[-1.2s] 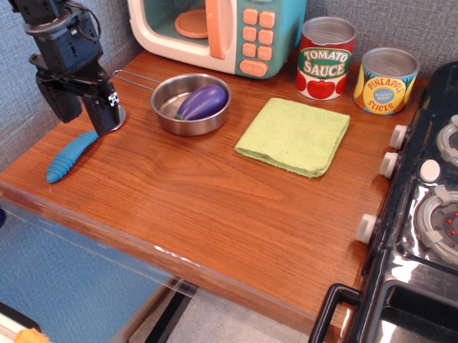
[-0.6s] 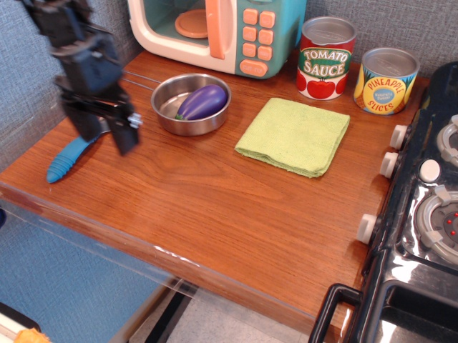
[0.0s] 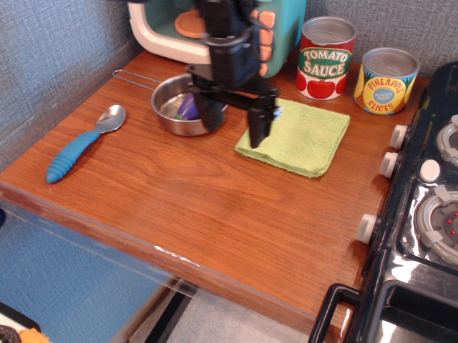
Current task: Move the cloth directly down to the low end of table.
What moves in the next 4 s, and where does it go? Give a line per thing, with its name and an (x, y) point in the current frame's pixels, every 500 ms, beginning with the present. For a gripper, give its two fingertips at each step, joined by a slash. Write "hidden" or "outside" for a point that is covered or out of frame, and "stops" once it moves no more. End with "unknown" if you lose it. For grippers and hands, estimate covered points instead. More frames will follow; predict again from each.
light green folded cloth: (294, 136) (294, 136) (294, 136) (295, 137) (280, 157) (246, 203) (225, 234) (238, 235) (238, 235)
black robot gripper: (213, 129)/(256, 146) (242, 126)/(287, 139) (260, 131)/(305, 142) (263, 135)/(306, 149) (250, 156)/(292, 174) (213, 201)/(257, 223) (188, 237)/(234, 259) (199, 201)/(247, 223) (187, 180)/(235, 208)

